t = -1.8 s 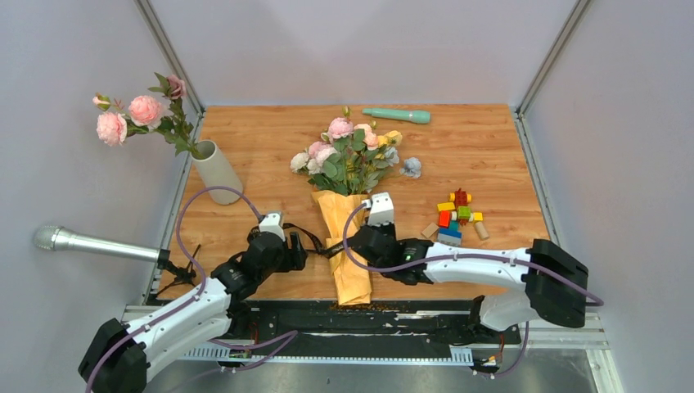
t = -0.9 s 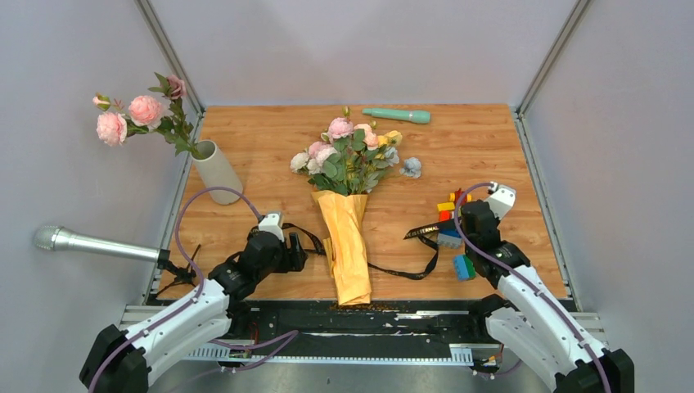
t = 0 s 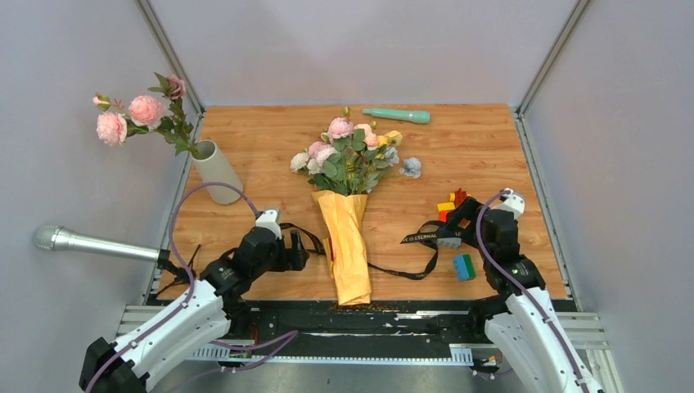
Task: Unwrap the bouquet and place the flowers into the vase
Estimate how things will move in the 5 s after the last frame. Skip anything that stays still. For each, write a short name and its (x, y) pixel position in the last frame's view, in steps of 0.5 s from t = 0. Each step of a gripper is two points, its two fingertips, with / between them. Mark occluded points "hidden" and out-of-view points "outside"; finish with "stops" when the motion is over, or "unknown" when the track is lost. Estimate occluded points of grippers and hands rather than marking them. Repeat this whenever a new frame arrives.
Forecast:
robot's left gripper: (281, 253)/(307, 253) (302, 252)/(326, 255) (319, 253)/(339, 257) (316, 259)/(326, 260) (309, 266)/(311, 266) (296, 253)/(315, 256) (316, 259)/(333, 262) (329, 264)/(340, 264) (340, 263)/(340, 263) (333, 255)/(333, 255) (330, 254)/(330, 254)
robot's right gripper: (448, 214)/(477, 228) (409, 231)/(434, 235) (386, 247)/(409, 246) (363, 268)/(381, 265) (359, 277)/(371, 274) (358, 271)/(363, 270) (361, 271)/(363, 270) (362, 271)/(362, 271) (359, 268)/(360, 267) (347, 257)/(348, 256) (362, 245)/(386, 241)

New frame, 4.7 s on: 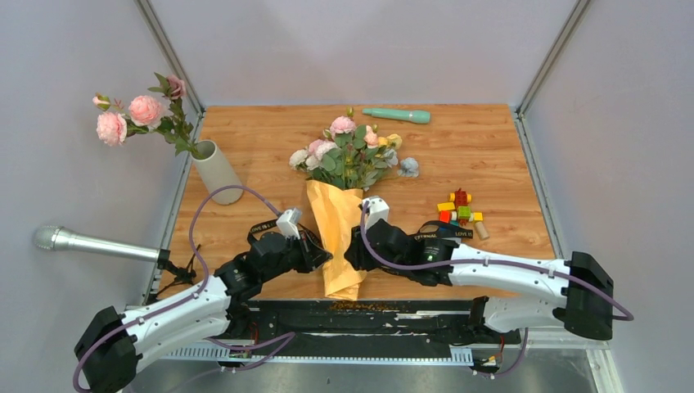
yellow-orange wrapping paper: (338, 238) (340, 238) (340, 239) (341, 239) (342, 242) (342, 242) (342, 242) (343, 240) (341, 238) (330, 236) (324, 235)
robot's left gripper: (331, 254)/(331, 254) (330, 255)/(330, 255) (330, 255)/(330, 255) (330, 256)/(330, 256) (330, 259)/(330, 259) (330, 258)/(330, 258) (332, 259)/(332, 259) (351, 256)/(351, 256) (329, 248)/(343, 249) (300, 252)/(323, 255) (285, 250)/(310, 250)
robot's right gripper: (346, 254)/(354, 251) (371, 253)/(395, 250) (359, 255)/(375, 249) (356, 255)/(358, 254) (359, 245)/(365, 243) (356, 253)/(372, 250) (363, 248)/(364, 248) (366, 245)/(366, 244) (357, 237)/(358, 237) (344, 236)/(344, 236) (318, 246)/(319, 245)

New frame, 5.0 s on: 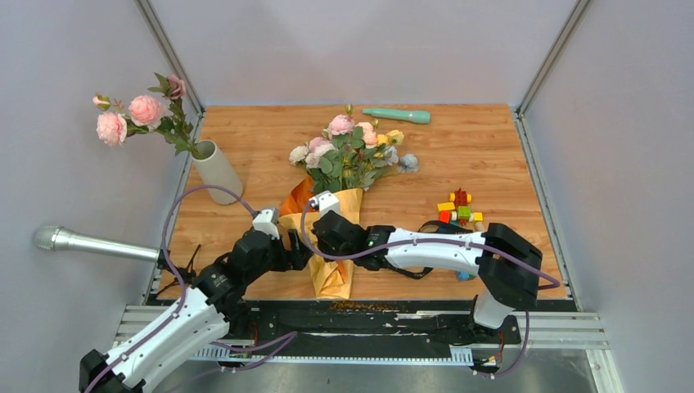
robot's left gripper: (286, 250)/(311, 251) (286, 250)/(310, 253) (289, 243)/(312, 247) (295, 242)/(317, 246) (296, 243)/(318, 247) (298, 245)/(320, 250) (299, 245)/(320, 250) (304, 241)/(326, 246) (305, 239)/(327, 242) (305, 241)/(318, 242) (306, 241)/(308, 241)
robot's right gripper: (320, 245)/(321, 245) (313, 242)/(335, 230) (358, 238)/(386, 232) (366, 244)/(389, 249) (363, 246)/(383, 253) (355, 246)/(372, 252) (352, 251)/(355, 252) (341, 244)/(342, 244) (334, 244)/(334, 244) (337, 244)/(338, 244) (351, 243)/(366, 242)

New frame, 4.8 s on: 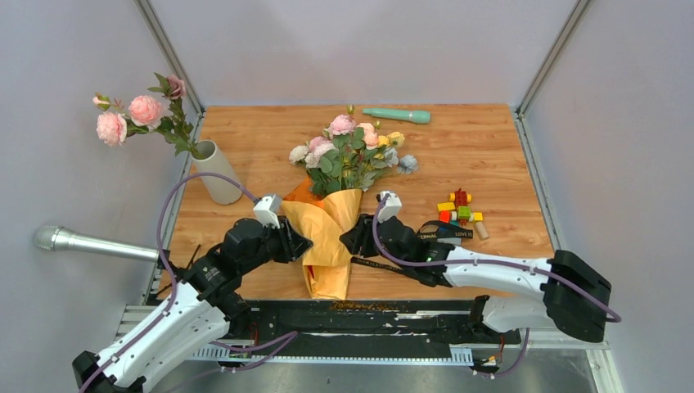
yellow-orange wrapping paper: (324, 235) (324, 235) (322, 235) (322, 235) (324, 235) (333, 235) (337, 239) (333, 244) (332, 246) (327, 248) (318, 253)
robot's left gripper: (306, 241)/(311, 242) (306, 241)/(306, 241) (304, 239)/(304, 239) (304, 242)/(304, 242) (304, 242)/(304, 242) (311, 247)/(311, 247) (302, 252)/(313, 253) (286, 236)/(306, 238) (297, 239)/(318, 243) (309, 231)/(329, 239) (308, 242)/(331, 249)
robot's right gripper: (341, 236)/(352, 235) (354, 261)/(371, 258) (336, 287)/(354, 281) (333, 285)/(351, 280) (341, 280)/(342, 280) (368, 276)/(369, 276) (373, 273)/(382, 271) (365, 269)/(389, 265) (341, 278)/(366, 265) (328, 284)/(353, 268) (327, 286)/(352, 268)

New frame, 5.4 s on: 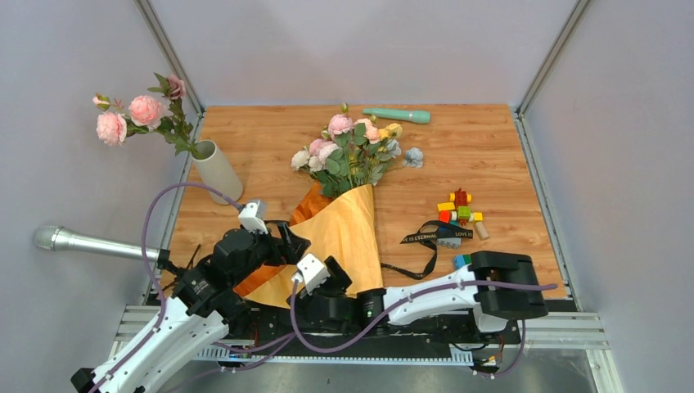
yellow-orange wrapping paper: (318, 253) (318, 253) (320, 253) (335, 250) (337, 250) (337, 250) (339, 250) stops
robot's left gripper: (284, 241)/(309, 241) (278, 243)/(304, 241) (278, 243)/(304, 241) (286, 246)/(311, 246) (292, 248)/(317, 249) (305, 247)/(328, 250) (315, 255)/(335, 257) (317, 260)/(337, 260) (320, 251)/(341, 251) (316, 238)/(338, 238) (313, 216)/(337, 223)
robot's right gripper: (300, 295)/(325, 271) (315, 284)/(335, 268) (345, 257)/(346, 256) (420, 253)/(422, 253) (413, 244)/(446, 250) (394, 256)/(418, 251) (384, 263)/(403, 258) (395, 257)/(415, 255) (396, 245)/(417, 245) (396, 228)/(417, 229) (386, 220)/(413, 215)

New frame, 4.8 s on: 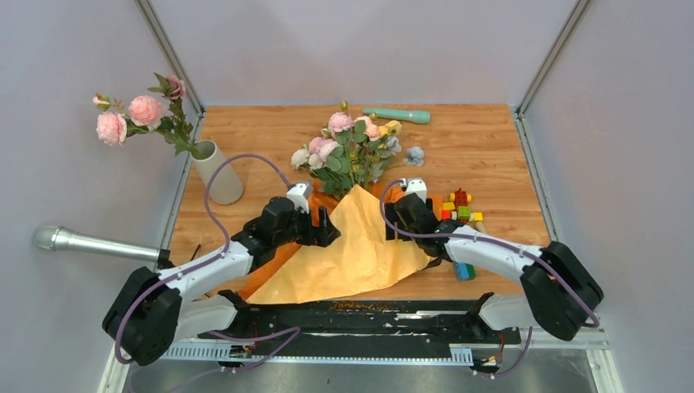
yellow-orange wrapping paper: (343, 246) (343, 246) (343, 246) (343, 245) (344, 245) (346, 248) (347, 250) (348, 250) (351, 250) (360, 270) (365, 279)
robot's left gripper: (315, 228)/(338, 232) (317, 220)/(340, 227) (326, 216)/(347, 222) (341, 219)/(344, 220) (346, 211)/(346, 211) (352, 241)/(352, 241) (362, 280)/(362, 280) (359, 287)/(359, 287) (349, 258)/(357, 285) (335, 268)/(352, 287) (319, 291)/(338, 307)
robot's right gripper: (389, 226)/(415, 223) (382, 226)/(410, 218) (379, 237)/(404, 225) (379, 241)/(403, 229) (380, 237)/(403, 224) (377, 214)/(399, 197) (364, 208)/(388, 195) (372, 236)/(395, 226) (383, 279)/(402, 270) (395, 319)/(415, 312) (390, 297)/(416, 289)

